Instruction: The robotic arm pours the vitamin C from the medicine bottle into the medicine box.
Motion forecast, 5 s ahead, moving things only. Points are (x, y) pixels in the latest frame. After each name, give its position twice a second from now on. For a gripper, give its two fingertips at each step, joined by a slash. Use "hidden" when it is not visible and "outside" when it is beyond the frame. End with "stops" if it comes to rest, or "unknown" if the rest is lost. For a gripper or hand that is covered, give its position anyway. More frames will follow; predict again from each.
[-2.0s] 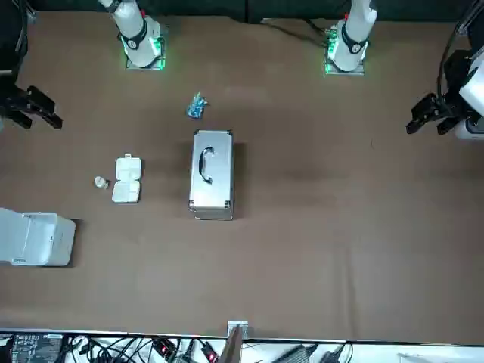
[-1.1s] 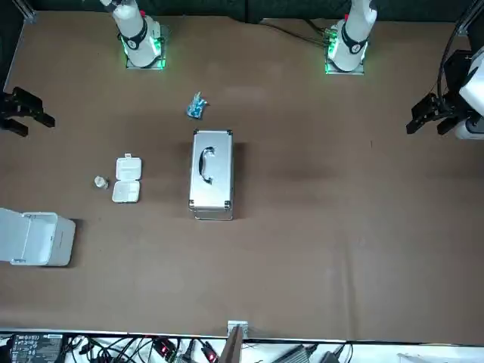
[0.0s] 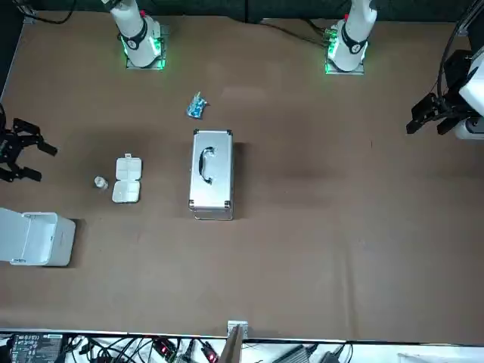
left gripper: (56, 152)/(41, 177) (65, 155)/(52, 183) (70, 156)/(60, 184) (79, 159)/(71, 187) (87, 160)/(79, 187) (94, 160)/(85, 185) (99, 160)/(90, 184) (100, 163)/(90, 186) (104, 166)/(92, 188) (104, 171)/(92, 193) (104, 173)/(93, 194)

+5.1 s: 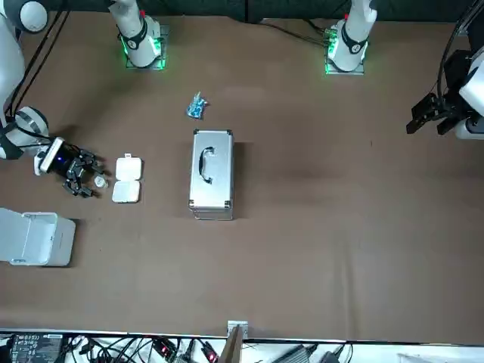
small white medicine bottle: (101, 182) (101, 183) (101, 183) (101, 184) (101, 184) (102, 184) (102, 188) (92, 188) (93, 183) (96, 182) (100, 180)
left gripper: (104, 173)/(93, 194) (105, 176)/(96, 193) (105, 179)/(98, 192) (105, 181)/(101, 190) (106, 181)/(101, 190) (107, 181)/(102, 190) (107, 185)/(102, 194) (97, 184)/(92, 194) (97, 179)/(93, 189) (101, 177)/(97, 190) (106, 175)/(101, 189)

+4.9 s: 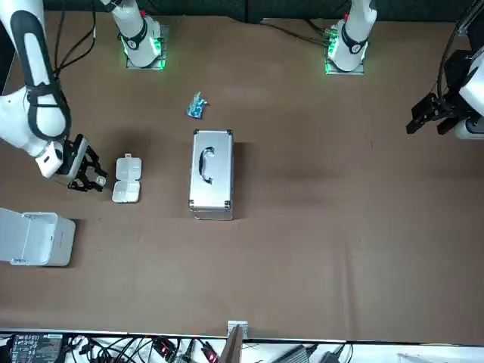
left gripper: (106, 175)/(101, 189) (106, 172)/(101, 186) (113, 173)/(108, 187) (119, 175)/(114, 188) (123, 177)/(119, 190) (126, 178)/(123, 191) (128, 180)/(125, 193) (129, 181)/(126, 194) (129, 181)/(126, 194) (126, 182)/(122, 195) (120, 186)/(115, 199)

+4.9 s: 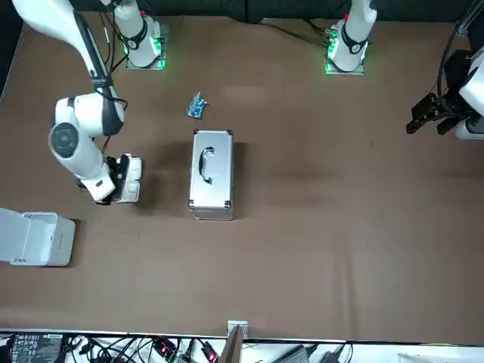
small white medicine bottle: hidden (108, 190) (104, 187) (99, 184) (94, 181) (96, 176) (98, 173) stops
left gripper: (122, 186)/(116, 199) (113, 184)/(108, 199) (109, 181)/(105, 196) (104, 179)/(99, 193) (98, 176)/(94, 189) (102, 170)/(96, 183) (103, 168)/(97, 179) stops

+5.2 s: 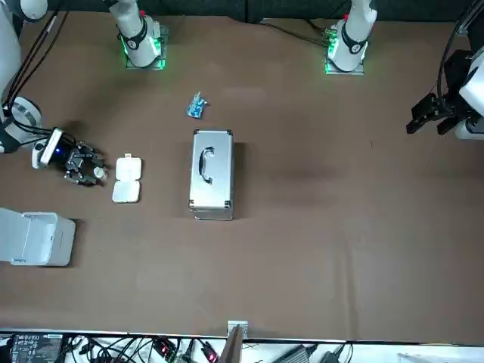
left gripper: (104, 166)/(96, 182) (102, 166)/(91, 188) (92, 160)/(83, 185) (86, 158)/(77, 184) (92, 159)/(79, 181) (94, 151)/(78, 170) (94, 144)/(74, 157) (94, 137)/(70, 145) (78, 127)/(51, 131) (68, 123)/(39, 123) (64, 123)/(34, 122)

